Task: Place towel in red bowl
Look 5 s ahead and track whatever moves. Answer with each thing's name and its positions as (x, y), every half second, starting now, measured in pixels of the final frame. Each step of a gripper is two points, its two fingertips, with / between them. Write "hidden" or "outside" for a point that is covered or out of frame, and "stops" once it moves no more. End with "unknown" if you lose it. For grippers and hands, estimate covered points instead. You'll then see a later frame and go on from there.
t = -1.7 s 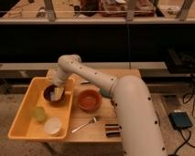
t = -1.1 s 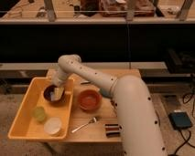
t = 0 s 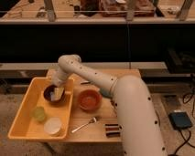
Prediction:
robot's right gripper: (56, 98)/(48, 82) (56, 98)/(48, 82) (56, 90)/(42, 76) (55, 88)/(40, 74) (59, 88)/(39, 79) (59, 88)/(40, 79) (61, 89)/(42, 83) (60, 91)/(46, 87) (61, 92)/(47, 88) (63, 93)/(50, 90) (63, 94)/(50, 91)

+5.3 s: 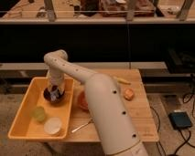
small grey-blue towel: (54, 94) (55, 95) (55, 95) (55, 93) (58, 87) (60, 81) (65, 85) (78, 106) (86, 109) (82, 98) (81, 92)
robot's right gripper: (62, 94)/(49, 91) (63, 95)/(50, 93) (60, 97)/(52, 95) (56, 92)/(55, 91) (54, 79)/(53, 79) (58, 71)/(57, 71) (69, 82)/(68, 82) (81, 103)/(80, 102) (89, 106)/(88, 105) (86, 94)/(84, 92) (89, 95)/(80, 83)

